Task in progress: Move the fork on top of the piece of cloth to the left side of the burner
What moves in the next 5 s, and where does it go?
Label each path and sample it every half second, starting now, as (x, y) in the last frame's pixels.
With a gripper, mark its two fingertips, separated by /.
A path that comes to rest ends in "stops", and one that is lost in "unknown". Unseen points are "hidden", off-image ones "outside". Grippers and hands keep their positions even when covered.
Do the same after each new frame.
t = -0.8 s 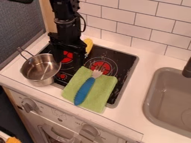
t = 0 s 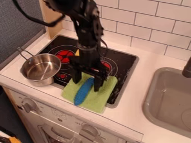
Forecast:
fork with blue handle: (88, 85) (88, 85) (88, 85) (88, 85) (88, 86) (87, 86) (87, 83) (81, 62) (69, 39) (63, 30) (62, 37)
black robot gripper: (76, 83)/(97, 91) (76, 84)/(97, 91) (76, 84)/(96, 92) (76, 85)/(93, 93) (79, 88)/(89, 92) (79, 89)/(89, 93) (79, 87)/(89, 91) (74, 64)/(83, 67) (62, 43)/(70, 45) (56, 34)/(63, 36) (55, 40)/(63, 42)

